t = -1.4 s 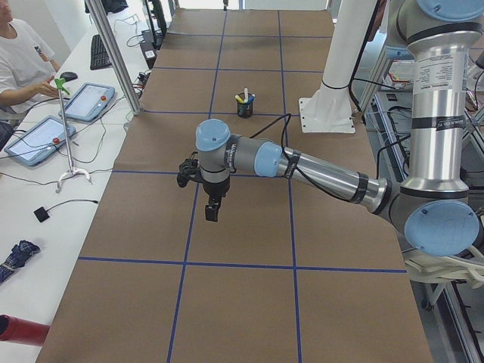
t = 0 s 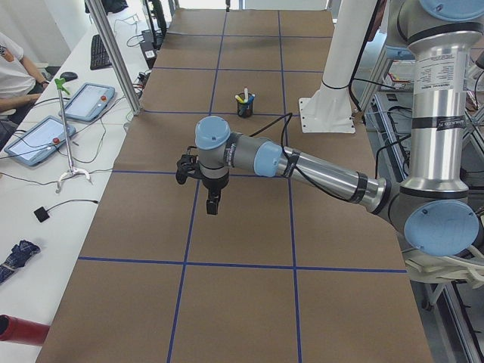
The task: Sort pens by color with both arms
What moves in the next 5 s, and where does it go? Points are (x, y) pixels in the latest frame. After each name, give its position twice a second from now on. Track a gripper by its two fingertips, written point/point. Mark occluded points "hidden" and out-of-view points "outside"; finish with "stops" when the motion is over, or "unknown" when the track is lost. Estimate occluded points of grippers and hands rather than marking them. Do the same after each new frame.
robot's right gripper: (229, 14)/(230, 10) (231, 16)/(232, 13) (234, 20)/(234, 16) (233, 35)/(235, 31) (240, 62)/(241, 57) (249, 80)/(248, 74) (254, 94)/(252, 87) (255, 98)/(252, 91) (254, 99)/(252, 93) stops

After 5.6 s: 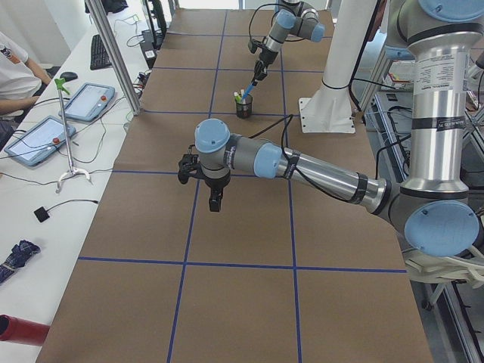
blue pen: (247, 91) (241, 82) (233, 74) (218, 80) (203, 85) (193, 90) (195, 92) stops
robot's left gripper: (217, 208)/(222, 184) (217, 208)/(222, 184) (217, 207)/(222, 183) (217, 205)/(222, 182) (217, 205)/(221, 181) (216, 204)/(221, 180) (214, 201)/(218, 177) (211, 184)/(213, 161) (220, 150)/(217, 132) (238, 118)/(231, 107) (237, 93)/(228, 86)
robot's right gripper: (254, 85)/(254, 83) (261, 74)/(260, 72) (237, 67)/(237, 65) (207, 73)/(208, 72) (198, 83)/(199, 81) (202, 90)/(203, 88) (204, 90)/(205, 88) (210, 85)/(212, 78) (214, 63)/(216, 58) (217, 38)/(219, 34) (222, 28)/(223, 24)

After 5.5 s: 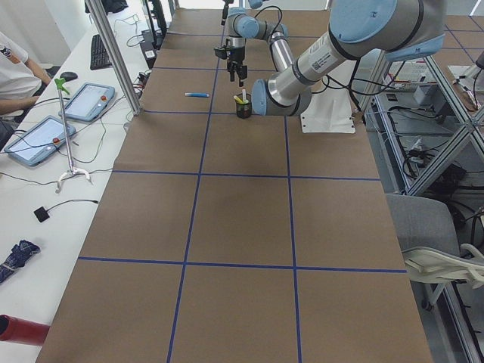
white marker with red cap: (244, 102) (244, 102) (244, 102) (244, 98) (244, 95) (236, 87) (221, 81) (199, 88) (185, 93) (186, 96) (188, 99)
robot's left gripper: (241, 87)/(233, 82) (244, 91)/(237, 87) (248, 93)/(242, 90) (247, 93)/(245, 92) (248, 87)/(247, 86) (250, 74)/(248, 73) (230, 72)/(229, 70) (203, 85)/(203, 82) (193, 92)/(193, 89) (192, 94)/(192, 91) (193, 96)/(194, 89)

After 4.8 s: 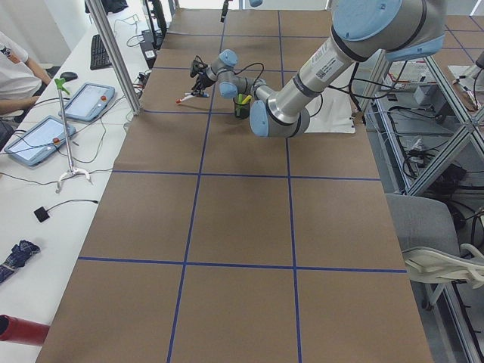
green pen: (240, 102) (240, 102) (240, 102) hidden hidden (240, 102) (240, 102) (237, 96) (234, 92) hidden hidden
robot's left gripper: (193, 95)/(193, 91) (192, 95)/(194, 82) (191, 91)/(193, 76) (190, 110)/(194, 94) (187, 129)/(191, 111) (189, 134)/(193, 116) stops
robot's right gripper: (223, 24)/(224, 20) (222, 24)/(222, 20) (213, 31)/(215, 28) (213, 52)/(217, 52) (230, 78)/(234, 77) (239, 90)/(241, 88) (241, 94)/(242, 92) (239, 91)/(239, 90) (233, 72)/(234, 73) (215, 67)/(216, 67) (201, 85)/(202, 84)

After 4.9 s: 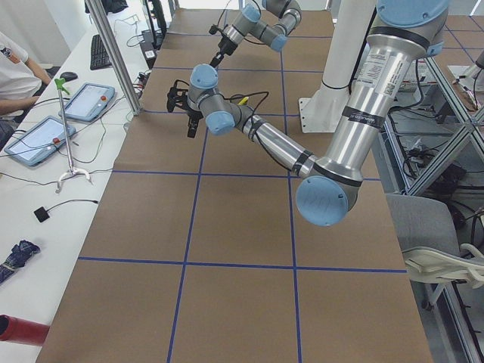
robot's left gripper: (191, 135)/(195, 116) (194, 134)/(198, 115) (195, 134)/(199, 114) (195, 133)/(198, 114) (196, 129)/(198, 110) (218, 114)/(217, 97) (245, 101)/(244, 87) (253, 102)/(253, 89) (248, 101)/(248, 90) (247, 102)/(247, 93) (246, 101)/(247, 95)
robot's right gripper: (203, 81)/(204, 80) (195, 98)/(196, 96) (195, 103)/(196, 102) (193, 105)/(195, 99) (194, 97)/(198, 88) (200, 58)/(202, 52) (209, 33)/(210, 27) (213, 31)/(213, 24) stops

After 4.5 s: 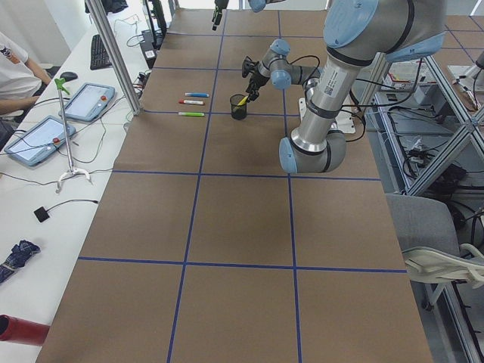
yellow pen: (240, 104) (240, 104) (240, 104) (235, 101) (227, 94) (219, 88) (199, 95) (180, 106) (174, 114) (177, 120) (179, 124)
robot's left gripper: (247, 102)/(247, 93) (246, 101)/(247, 95) (246, 101)/(246, 96) (245, 99)/(246, 96) (242, 83)/(242, 80) (231, 77)/(231, 74) (204, 92)/(204, 89) (182, 106)/(182, 103) (181, 115)/(180, 112) (185, 117)/(184, 109) (192, 117)/(193, 101)

